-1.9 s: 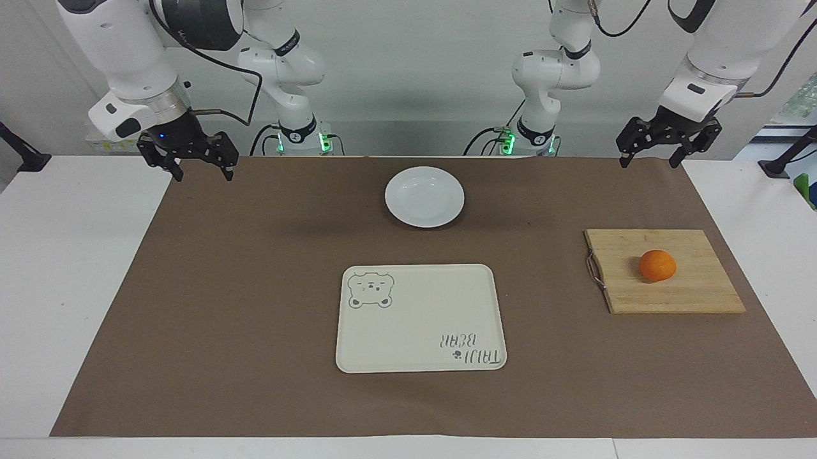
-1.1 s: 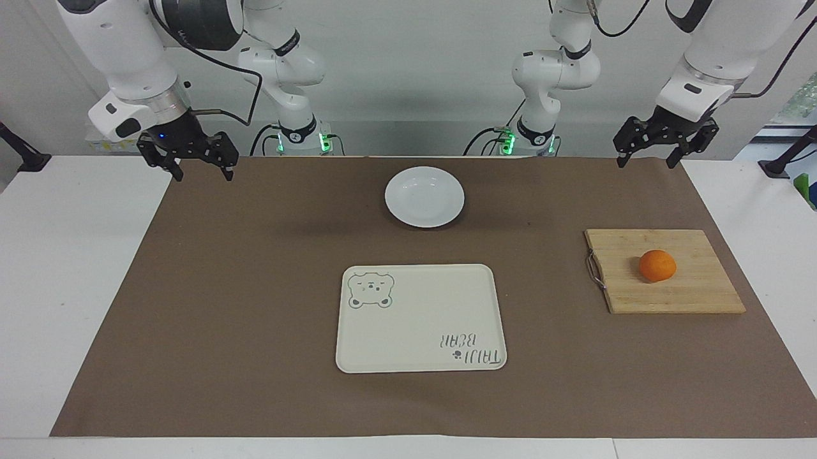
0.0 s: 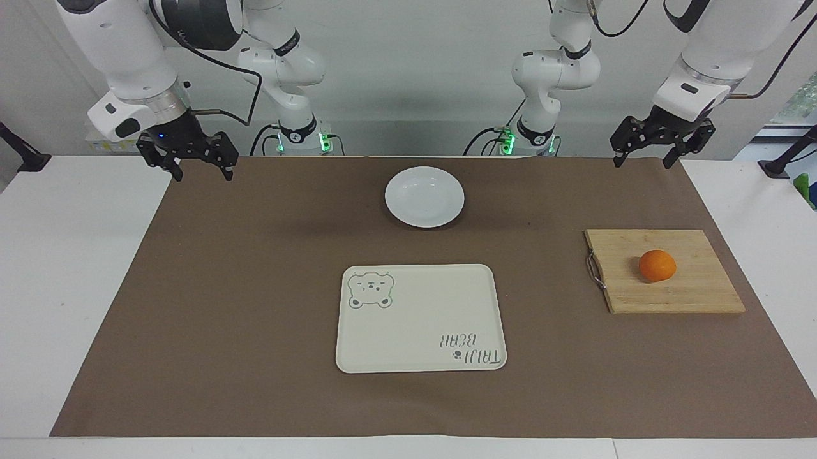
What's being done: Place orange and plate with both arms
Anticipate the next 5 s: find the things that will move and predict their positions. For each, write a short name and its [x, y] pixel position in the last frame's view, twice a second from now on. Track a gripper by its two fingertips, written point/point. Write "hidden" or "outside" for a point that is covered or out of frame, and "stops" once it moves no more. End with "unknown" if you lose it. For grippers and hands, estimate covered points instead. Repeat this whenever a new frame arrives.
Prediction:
robot's left gripper: [620, 164]/[666, 164] [620, 164]/[665, 164] [619, 164]/[665, 164] [619, 164]/[665, 164] [619, 164]/[665, 164] [628, 171]/[673, 171] [652, 205]/[693, 203] [658, 238]/[695, 235] [649, 252]/[684, 249] [642, 259]/[676, 255] [643, 264]/[676, 260]

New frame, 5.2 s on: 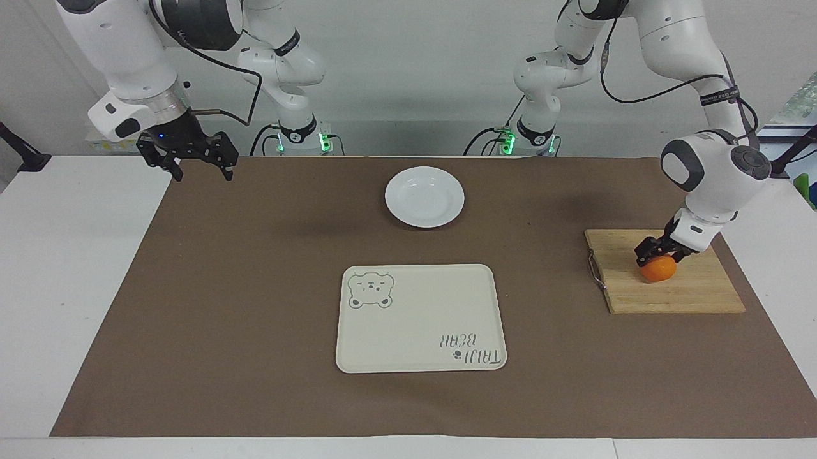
orange: [657, 265] [661, 265] [625, 261] [542, 248] [480, 221] [451, 203] [443, 198] [444, 203] [444, 204] [433, 202] [423, 200]
robot's left gripper: [643, 265]/[675, 260] [649, 266]/[677, 262] [618, 262]/[648, 263] [523, 245]/[552, 248] [449, 208]/[477, 211] [433, 194]/[460, 197] [431, 196]/[457, 199] [431, 201]/[456, 204] [430, 201]/[456, 204] [427, 199]/[459, 203] [434, 201]/[466, 205]
robot's right gripper: [182, 177]/[228, 177] [182, 177]/[228, 177] [182, 177]/[228, 177] [182, 177]/[228, 177] [182, 177]/[228, 177] [182, 177]/[228, 177] [199, 173]/[242, 173] [235, 192]/[272, 190] [282, 204]/[313, 197] [324, 202]/[351, 191] [352, 204]/[374, 193]

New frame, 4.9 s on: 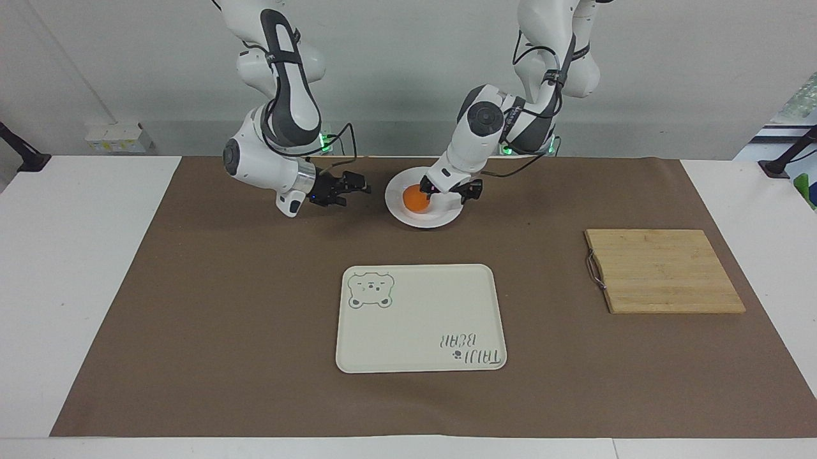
orange: [416, 198] [437, 203] [440, 202] [444, 199] [439, 209] [419, 230] [433, 248] [412, 304] [422, 318] [437, 324] [436, 325]
white plate: [424, 196] [424, 196] [425, 195] [429, 193] [423, 200] [420, 217] [423, 238] [416, 289] [420, 305] [424, 314] [423, 314]
robot's left gripper: [429, 200]/[461, 203] [502, 211]/[539, 213] [588, 193]/[631, 197] [611, 170]/[658, 174] [618, 164]/[665, 167] [622, 166]/[667, 167] [629, 166]/[674, 166] [627, 166]/[673, 166] [624, 166]/[669, 166] [611, 165]/[655, 168] [600, 164]/[645, 168]
robot's right gripper: [346, 203]/[369, 191] [385, 205]/[403, 198] [396, 202]/[411, 196] [407, 197]/[410, 196] [402, 204]/[404, 203] [395, 224]/[397, 223] [397, 252]/[398, 251] [389, 288]/[391, 288] [397, 310]/[399, 309] [377, 312]/[398, 301] [333, 306]/[361, 290]

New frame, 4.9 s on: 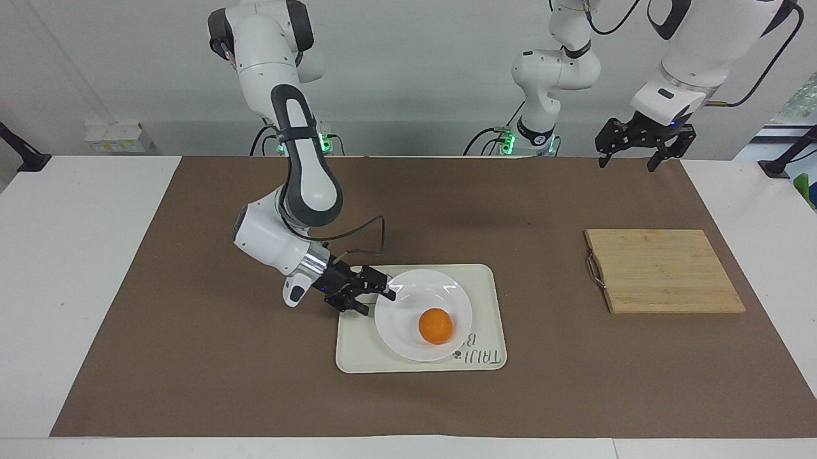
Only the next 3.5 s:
robot's left gripper: [600, 164]/[645, 168] [600, 164]/[645, 168] [601, 164]/[646, 168] [610, 165]/[655, 167] [616, 161]/[660, 163] [617, 159]/[661, 161] [620, 161]/[665, 163] [621, 164]/[666, 165]
robot's right gripper: [342, 307]/[369, 292] [272, 294]/[308, 279] [200, 255]/[243, 248] [185, 192]/[230, 189] [184, 174]/[230, 171] [176, 163]/[222, 161] stops

